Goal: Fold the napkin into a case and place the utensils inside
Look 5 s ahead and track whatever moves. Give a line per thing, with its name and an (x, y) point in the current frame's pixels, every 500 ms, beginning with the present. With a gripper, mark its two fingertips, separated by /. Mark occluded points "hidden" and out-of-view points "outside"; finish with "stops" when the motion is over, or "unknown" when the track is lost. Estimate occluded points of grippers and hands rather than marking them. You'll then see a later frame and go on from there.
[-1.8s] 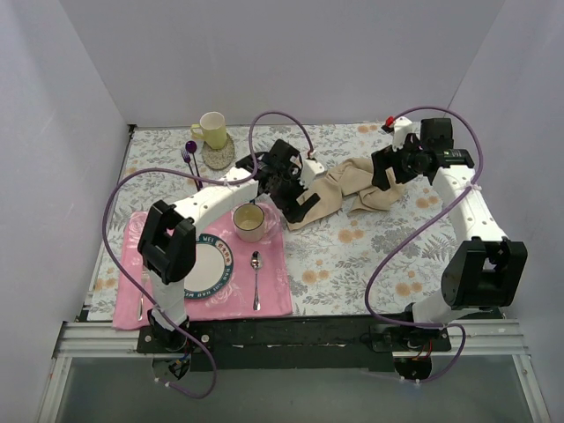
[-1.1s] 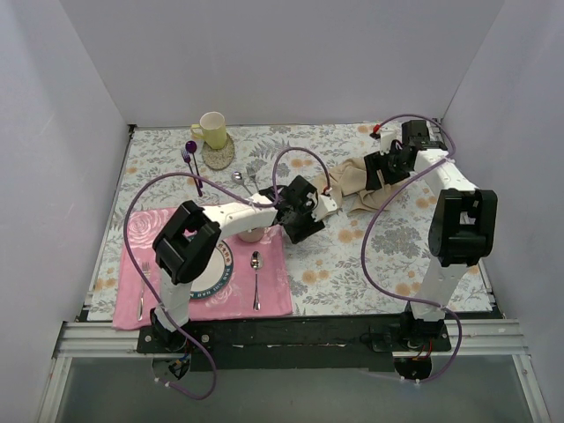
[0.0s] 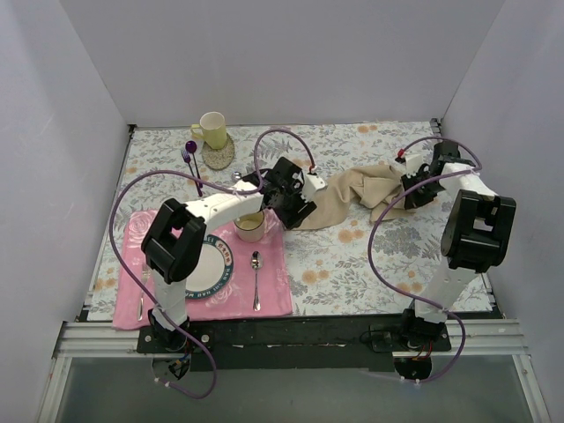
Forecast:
beige cloth napkin: (354, 195) (355, 195) (359, 198) (360, 198) (360, 198) (360, 198) (359, 198) (362, 194) (376, 183) (387, 174) (374, 194)
robot's left gripper: (291, 213)/(300, 226) (297, 223)/(301, 230) (298, 230)/(299, 232) (295, 232)/(296, 234) (294, 232)/(295, 233) (292, 231)/(293, 233) (292, 231)/(293, 233) (291, 223)/(292, 224) (304, 149)/(305, 150) (303, 139)/(304, 142) (304, 110)/(305, 112)
robot's right gripper: (406, 207)/(406, 207) (394, 202)/(410, 191) (366, 165)/(375, 154) (362, 184)/(373, 174) (365, 181)/(375, 173) (358, 188)/(367, 183) (363, 188)/(374, 182) (379, 182)/(379, 182) (458, 104)/(458, 104) (515, 101)/(515, 101) (539, 80)/(539, 80)

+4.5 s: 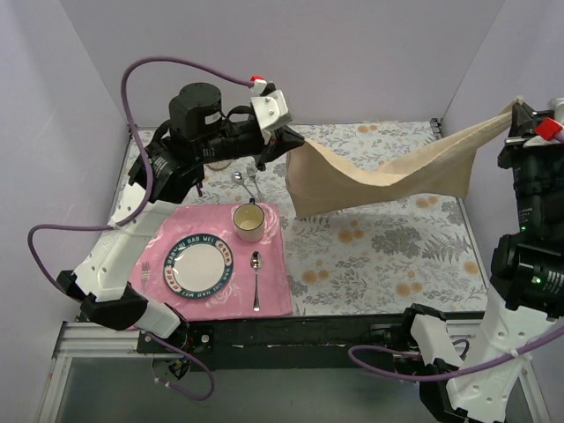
beige cloth napkin: (386, 175) (373, 195) (360, 215) (353, 226) (353, 226) (357, 218) (360, 214) (358, 213) (354, 212) (348, 212) (347, 212)
robot's left gripper: (303, 137)/(304, 140) (305, 109)/(307, 111) (287, 119)/(308, 132) (271, 141)/(292, 153) (296, 210)/(309, 222) (297, 210)/(309, 218) (295, 198)/(311, 211) (296, 190)/(312, 204) (292, 195)/(307, 210) (288, 198)/(304, 213) (288, 199)/(304, 213)
robot's right gripper: (521, 99)/(521, 99) (532, 81)/(532, 81) (430, 115)/(456, 111) (415, 151)/(441, 140) (400, 231)/(412, 225) (408, 204)/(421, 198) (428, 232)/(451, 233) (420, 244)/(438, 248) (415, 227)/(415, 227) (373, 207)/(388, 203) (395, 219)/(408, 218)

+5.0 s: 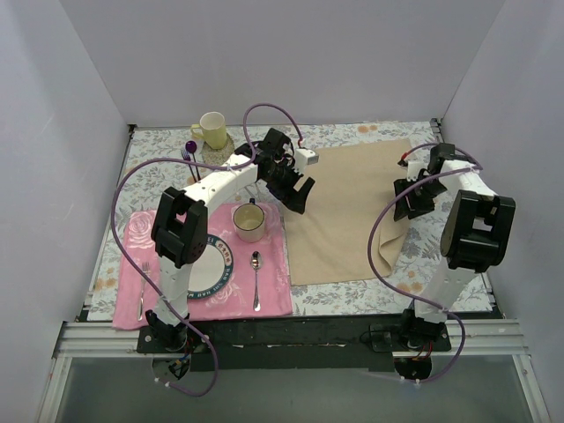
beige cloth napkin: (347, 212) (347, 212) (358, 212) (360, 213) (362, 217) (361, 224) stops
robot's left gripper: (288, 198)/(304, 212) (287, 198)/(303, 212) (285, 202)/(301, 216) (286, 215)/(297, 227) (294, 226)/(301, 234) (289, 229)/(297, 239) (287, 141)/(309, 151) (277, 157)/(295, 162) (274, 157)/(292, 161) (271, 160)/(286, 163) (276, 158)/(287, 162)
robot's right gripper: (395, 219)/(409, 217) (399, 222)/(401, 221) (435, 232)/(438, 231) (428, 227)/(442, 221) (418, 256)/(428, 251) (415, 259)/(430, 252) (413, 140)/(438, 137) (414, 154)/(430, 154) (413, 154)/(423, 154) (416, 153)/(416, 153) (416, 153)/(416, 153)

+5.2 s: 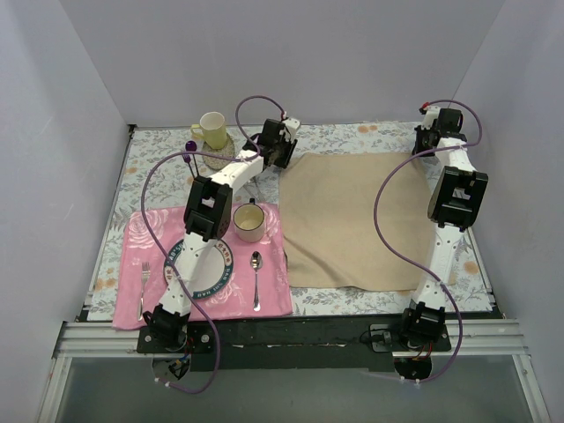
beige cloth napkin: (361, 224) (363, 226) (365, 230) (367, 230) (369, 227) (371, 223) (372, 226) stops
robot's left gripper: (282, 159)/(288, 162) (287, 151)/(289, 151) (294, 162)/(295, 162) (307, 226)/(308, 227) (310, 222)/(311, 222) (308, 225)/(309, 226) (305, 257)/(306, 258) (299, 255)/(300, 256) (298, 244)/(299, 245) (290, 241)/(291, 242) (288, 244)/(289, 246)
robot's right gripper: (416, 153)/(416, 153) (420, 147)/(420, 147) (431, 142)/(431, 142) (417, 223)/(417, 223) (417, 220)/(417, 220) (424, 217)/(424, 217) (424, 242)/(424, 242) (426, 243)/(426, 243) (434, 237)/(434, 237) (451, 229)/(451, 229) (447, 239)/(447, 239)

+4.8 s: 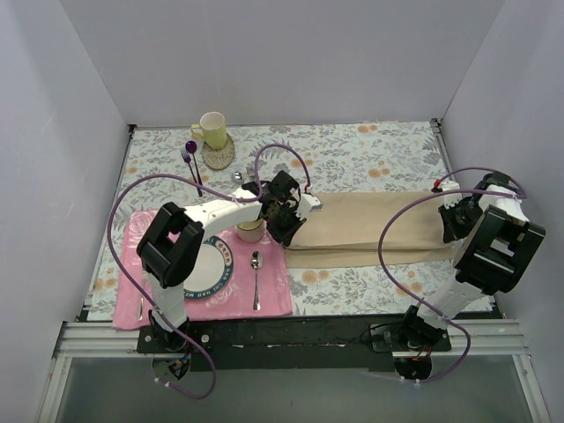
robot's left gripper: (287, 244)/(288, 245) (293, 239)/(294, 241) (294, 190)/(296, 191) (290, 232)/(291, 233) (291, 242)/(292, 243) (293, 252)/(294, 253) (292, 256)/(293, 258) (288, 253)/(295, 264) (292, 257)/(296, 265) (293, 241)/(296, 250) (300, 245)/(301, 255)
robot's right gripper: (447, 240)/(447, 240) (453, 221)/(453, 221) (457, 177)/(457, 177) (442, 220)/(442, 220) (447, 220)/(447, 220) (445, 225)/(445, 225) (443, 229)/(443, 229) (441, 235)/(452, 221) (431, 244)/(438, 234) (437, 248)/(443, 239) (439, 249)/(442, 241)

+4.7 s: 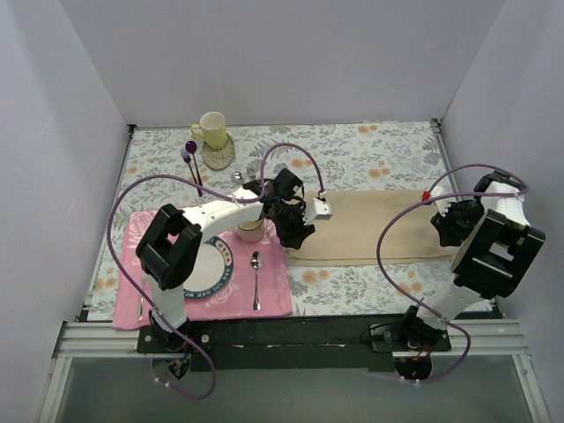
robot's left gripper: (297, 237)/(300, 248) (300, 250)/(300, 259) (295, 257)/(295, 260) (296, 256)/(296, 258) (295, 250)/(296, 258) (295, 256)/(295, 259) (294, 257)/(294, 259) (294, 257)/(294, 260) (294, 257)/(294, 260) (293, 257)/(294, 260) (292, 252)/(293, 255)
robot's right gripper: (441, 245)/(445, 236) (437, 258)/(440, 250) (439, 260)/(442, 251) (441, 256)/(444, 247) (442, 253)/(445, 245) (443, 253)/(446, 244) (451, 249)/(455, 239) (456, 248)/(462, 241) (451, 251)/(455, 247) (452, 251)/(452, 251) (454, 242)/(454, 242)

